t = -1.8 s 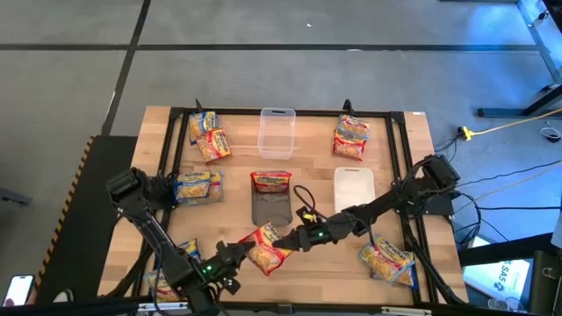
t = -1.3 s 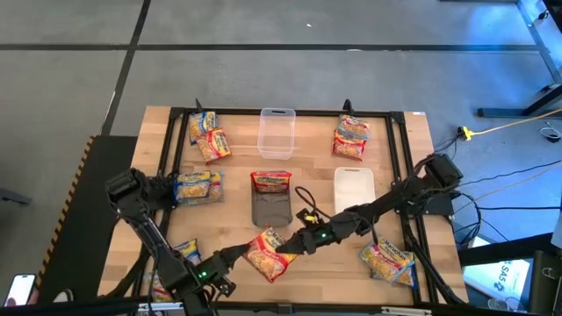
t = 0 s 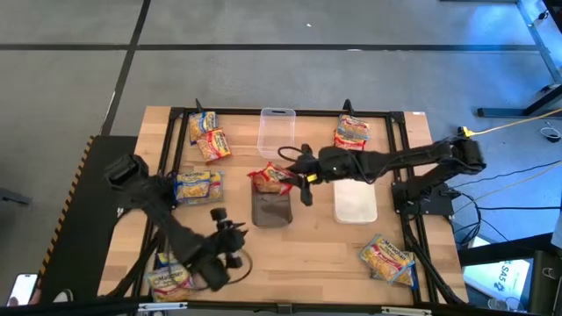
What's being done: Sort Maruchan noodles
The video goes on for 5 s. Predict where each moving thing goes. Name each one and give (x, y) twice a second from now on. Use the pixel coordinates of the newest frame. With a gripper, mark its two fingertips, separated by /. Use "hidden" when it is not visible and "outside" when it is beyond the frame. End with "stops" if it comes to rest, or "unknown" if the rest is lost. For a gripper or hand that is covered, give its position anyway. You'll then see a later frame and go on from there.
red Maruchan noodle packet: (272, 178) (274, 179) (274, 182) (273, 185) (271, 188) (270, 190) (270, 191) (271, 194) (271, 205) stops
robot's left gripper: (245, 223)/(247, 229) (262, 229)/(262, 231) (243, 206)/(243, 208) (242, 200)/(242, 201) (243, 197)/(243, 199) stops
robot's right gripper: (280, 182)/(280, 176) (284, 180)/(284, 174) (279, 185)/(278, 179) (275, 190)/(274, 184) (275, 194)/(274, 189) (274, 192)/(273, 184) (272, 186)/(272, 173) (278, 186)/(278, 172) (281, 204)/(279, 190) (272, 208)/(272, 196) (272, 210)/(272, 202)

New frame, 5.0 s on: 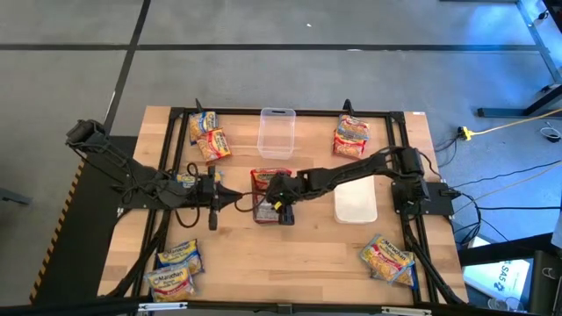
red Maruchan noodle packet: (270, 208) (270, 208) (272, 212) (273, 215) (274, 219) (276, 221) (276, 221) (274, 216) stops
red Maruchan noodle packet: (270, 179) (270, 179) (268, 182) (266, 186) (264, 189) stops
dark gray plastic container: (271, 198) (271, 198) (271, 202) (271, 206) (271, 209) (272, 211) (272, 211) (270, 207) stops
robot's right gripper: (272, 210)/(272, 202) (272, 205)/(272, 205) (270, 212)/(270, 210) (265, 221)/(265, 209) (268, 227)/(267, 219) (270, 227)/(269, 224) (267, 222)/(267, 222) (267, 212)/(267, 212) (265, 204)/(265, 204) (271, 206)/(271, 203) (269, 222)/(267, 203)

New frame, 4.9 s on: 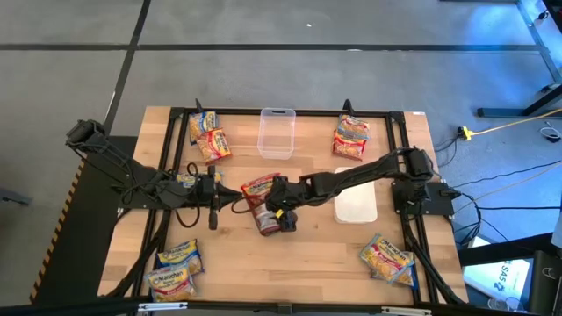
robot's left gripper: (243, 195)/(243, 197) (243, 195)/(243, 196) (243, 194)/(243, 196) (243, 194)/(243, 196) (243, 194)/(243, 196) (251, 200)/(251, 202) (251, 204)/(251, 206) (256, 192)/(257, 197) (251, 181)/(256, 190) (255, 190)/(259, 198) (262, 197)/(265, 204)
robot's right gripper: (269, 219)/(267, 201) (268, 220)/(267, 203) (268, 215)/(268, 210) (268, 213)/(268, 213) (269, 199)/(269, 199) (295, 207)/(294, 200) (306, 219)/(305, 205) (303, 218)/(303, 204) (304, 215)/(304, 202) (307, 216)/(307, 203) (301, 217)/(301, 204)

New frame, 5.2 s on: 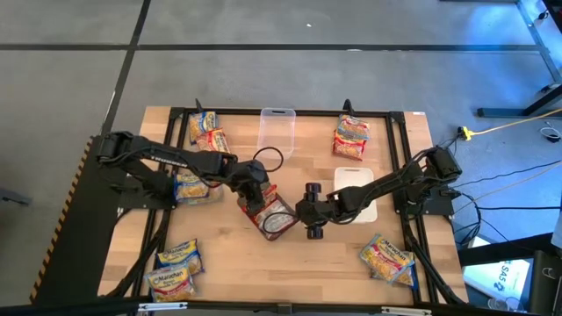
red Maruchan noodle packet: (257, 198) (257, 199) (254, 196) (254, 196) (255, 199) (256, 204) (261, 199) (271, 181) (289, 172) (292, 178) (289, 174)
robot's left gripper: (261, 196)/(264, 204) (260, 199)/(263, 207) (254, 190)/(258, 198) (254, 184)/(259, 192) (251, 191)/(255, 198) (258, 199)/(262, 206) (259, 201)/(260, 205) (269, 178)/(270, 182) (291, 169)/(292, 173) (293, 178)/(295, 184) (277, 175)/(279, 184)
robot's right gripper: (300, 218)/(300, 204) (299, 218)/(299, 204) (299, 217)/(299, 203) (297, 217)/(297, 203) (296, 217)/(296, 203) (296, 217)/(295, 204) (294, 217)/(294, 203) (313, 208)/(313, 194) (326, 202)/(328, 189) (325, 201)/(328, 188) (315, 207)/(318, 193)

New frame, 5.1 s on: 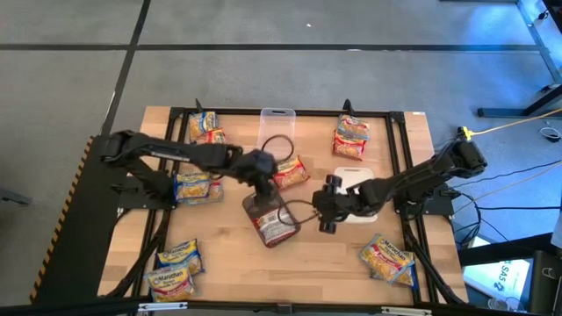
robot's left gripper: (272, 182)/(275, 191) (271, 208)/(273, 217) (270, 203)/(274, 211) (272, 203)/(276, 212) (271, 205)/(269, 214) (267, 212)/(265, 216) (273, 216)/(271, 221) (283, 225)/(281, 230) (282, 227)/(282, 233) (280, 225)/(284, 235) (283, 232)/(288, 242)
robot's right gripper: (312, 213)/(315, 199) (302, 235)/(303, 220) (298, 235)/(299, 221) stops

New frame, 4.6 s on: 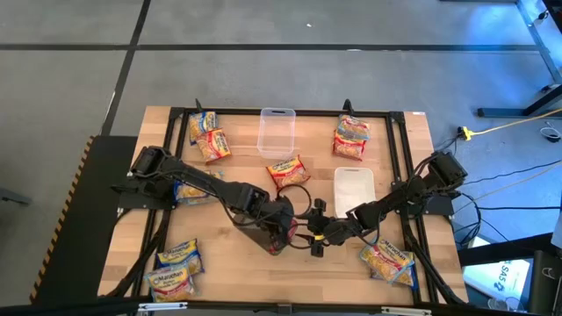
red Maruchan noodle packet: (280, 233) (280, 234) (280, 235) (280, 235) (280, 234) (278, 230) (278, 219) (283, 182) (286, 173) stops
robot's left gripper: (279, 226)/(284, 235) (283, 231)/(288, 241) (283, 230)/(288, 240) (284, 231)/(289, 242) (284, 233)/(287, 239) (280, 231)/(283, 237) (274, 221)/(276, 228) (284, 183)/(286, 190) (291, 173)/(292, 179) (289, 177)/(291, 186) (251, 212)/(253, 222)
robot's right gripper: (295, 234)/(296, 220) (295, 234)/(296, 220) (295, 234)/(296, 220) (294, 232)/(296, 218) (294, 232)/(296, 218) (294, 232)/(296, 218) (300, 228)/(302, 213) (316, 210)/(319, 196) (321, 205)/(326, 191) (320, 206)/(324, 192) (306, 212)/(309, 198)

